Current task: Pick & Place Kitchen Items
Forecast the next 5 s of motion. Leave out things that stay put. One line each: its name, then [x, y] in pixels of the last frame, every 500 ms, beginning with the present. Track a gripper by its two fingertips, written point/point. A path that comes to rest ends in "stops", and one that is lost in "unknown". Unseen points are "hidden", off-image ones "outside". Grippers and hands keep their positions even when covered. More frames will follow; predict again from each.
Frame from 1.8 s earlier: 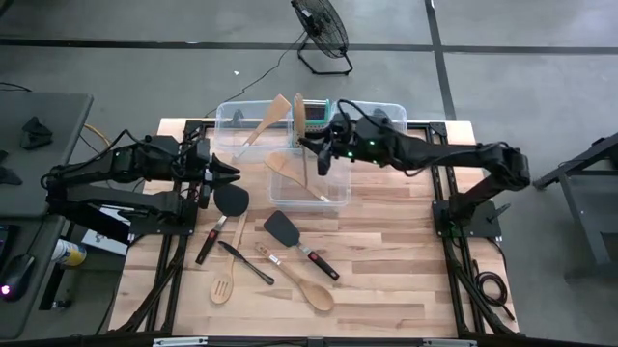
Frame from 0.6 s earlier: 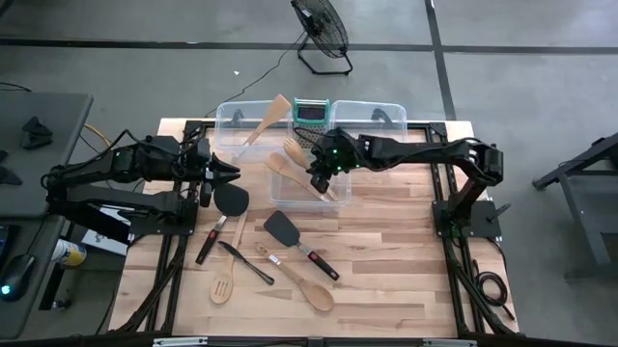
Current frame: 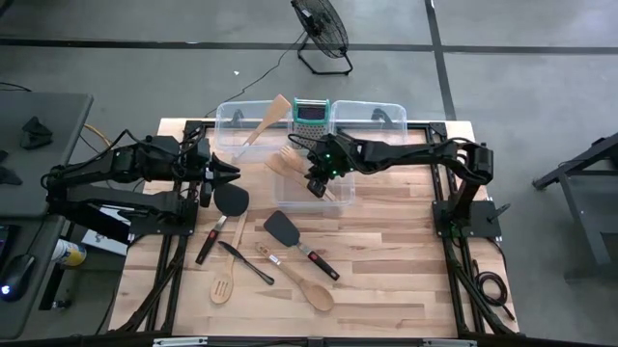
robot's left gripper: [240, 170]/[240, 174] [240, 170]/[240, 174] [240, 170]/[240, 174] [240, 172]/[240, 176] [237, 180]/[237, 184] [237, 180]/[237, 184] [236, 183]/[236, 188] stops
robot's right gripper: [306, 177]/[308, 172] [304, 179]/[309, 170] [308, 171]/[313, 162] [319, 167]/[325, 159] [336, 188]/[342, 179] [334, 229]/[338, 218] [318, 259]/[322, 247] [317, 275]/[326, 256] [316, 269]/[324, 250] [318, 267]/[324, 250] [320, 265]/[323, 257]

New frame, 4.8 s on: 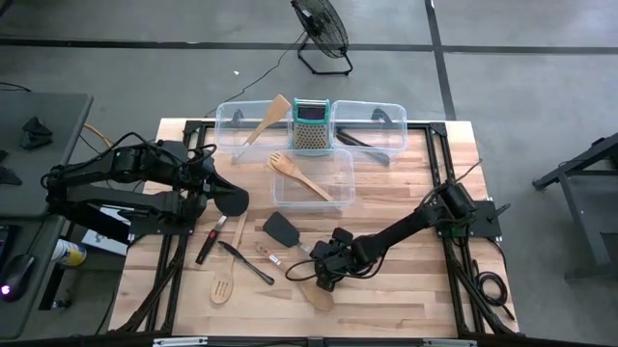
black square-headed spatula: [299, 246] [298, 251] [296, 253] [295, 253] [292, 249] [287, 241] [287, 216] [295, 178] [298, 156] [285, 157] [280, 157]
robot's left gripper: [234, 188]/[234, 192] [234, 187]/[234, 192] [234, 188]/[234, 192] [234, 188]/[234, 192] [234, 188]/[234, 192] [234, 188]/[234, 192] [234, 188]/[234, 192] [235, 187]/[235, 191] [240, 182]/[239, 186] [249, 176]/[248, 179] [269, 176]/[268, 181]
robot's right gripper: [319, 266]/[324, 254] [319, 266]/[322, 261] [315, 269]/[318, 264] [314, 268]/[317, 263] [313, 269]/[315, 263] [307, 265]/[310, 259] [305, 243]/[308, 236] [304, 206]/[309, 201] [303, 189]/[308, 185] [297, 188]/[301, 182] [291, 190]/[295, 184]

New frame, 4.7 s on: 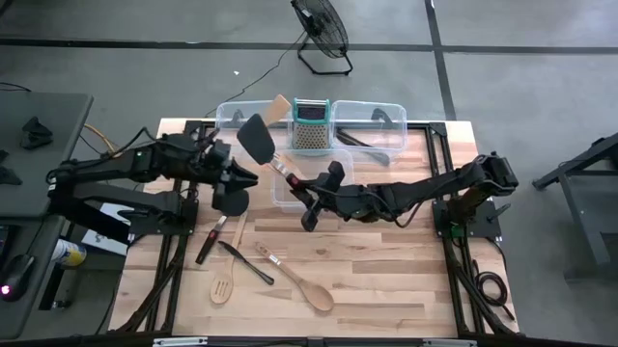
black square-headed spatula: [277, 160] [281, 156] [286, 152] [290, 147] [289, 148] [285, 149] [279, 150] [276, 150] stops
robot's left gripper: [258, 178]/[258, 182] [269, 171]/[269, 178] [264, 172]/[265, 180] [265, 172]/[265, 179] [265, 171]/[265, 179] [268, 167]/[269, 179] [284, 152]/[284, 170] [286, 146]/[287, 163] [289, 146]/[289, 163] [289, 152]/[288, 162] [289, 158]/[288, 162]
robot's right gripper: [292, 189]/[296, 183] [295, 182]/[299, 176] [309, 174]/[313, 168] [308, 174]/[312, 168] [308, 175]/[312, 168] [303, 176]/[307, 169] [298, 180]/[301, 173] [293, 177]/[296, 170] [290, 181]/[292, 174] stops

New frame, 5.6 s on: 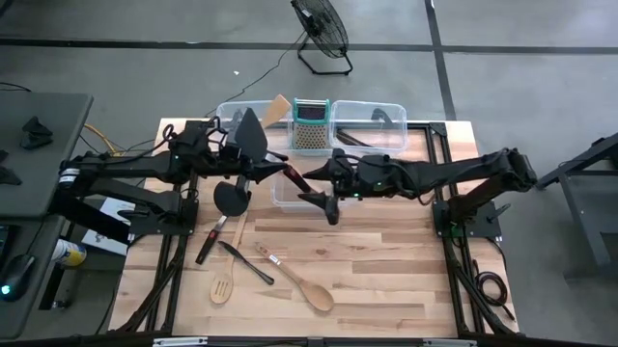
black square-headed spatula: [274, 151] [266, 145] [256, 126] [241, 117] [238, 110] [240, 112] [244, 115] [247, 119] [255, 125] stops
robot's left gripper: [288, 158]/[287, 162] [279, 149]/[280, 153] [269, 124]/[271, 127] [240, 109]/[244, 110] [235, 104]/[239, 105] [241, 113]/[244, 114] [241, 115]/[244, 116] [244, 121]/[247, 123] [246, 125]/[250, 128] [242, 121]/[247, 125] [227, 138]/[237, 145]
robot's right gripper: [299, 196]/[302, 178] [328, 189]/[334, 172] [346, 176]/[353, 162] [347, 176]/[355, 162] [347, 165]/[357, 153] [349, 159]/[359, 147] [349, 157]/[360, 146] stops

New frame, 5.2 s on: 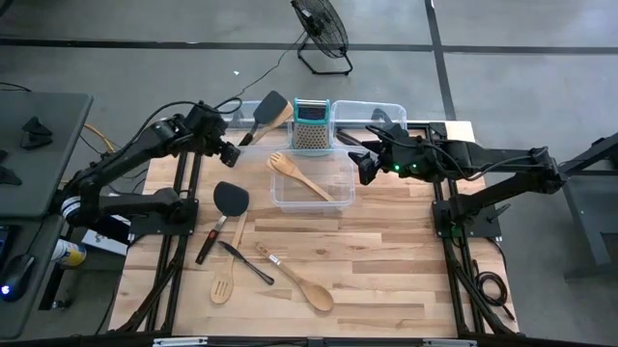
robot's left gripper: [225, 143]/[235, 150] [215, 163]/[225, 168] [205, 179]/[216, 182] [209, 190]/[221, 194] [226, 207]/[234, 217] [238, 231]/[236, 245] [245, 236]/[237, 255] [248, 248]/[239, 266] [249, 250]/[240, 267] [248, 251]/[239, 266] [246, 254]/[242, 262]
robot's right gripper: [349, 153]/[361, 144] [347, 163]/[357, 153] [348, 178]/[356, 166] [348, 178]/[356, 166] [349, 185]/[355, 172] [349, 190]/[355, 177] [352, 193]/[357, 180] [352, 195]/[357, 181] stops

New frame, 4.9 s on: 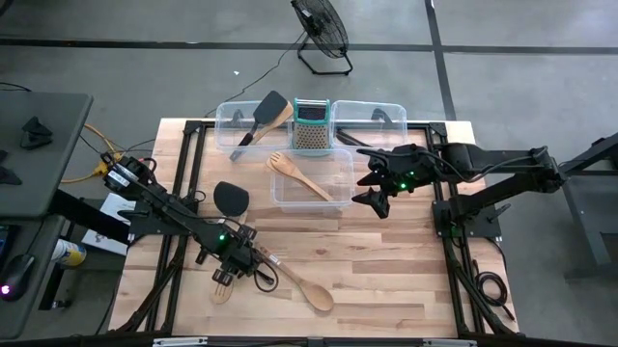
black knife: [246, 262] [247, 261] [248, 261] [249, 260] [250, 259] [252, 259] [260, 261] [281, 258] [301, 233] [314, 216] [323, 207]
robot's left gripper: [247, 253]/[242, 262] [245, 255]/[243, 259] [245, 256]/[244, 258] [245, 256]/[244, 258] [245, 257]/[244, 259] [246, 257]/[245, 259] [249, 258]/[248, 260] [274, 254]/[273, 256] [294, 229]/[294, 232] [308, 205]/[309, 208] [321, 201]/[321, 204]
robot's right gripper: [352, 199]/[357, 185] [352, 199]/[357, 185] [353, 199]/[357, 185] [353, 199]/[357, 185] [353, 201]/[357, 187] [353, 201]/[357, 187] [353, 201]/[357, 187] [350, 202]/[352, 187] [345, 212]/[341, 192] [348, 219]/[342, 198] [340, 220]/[334, 197]

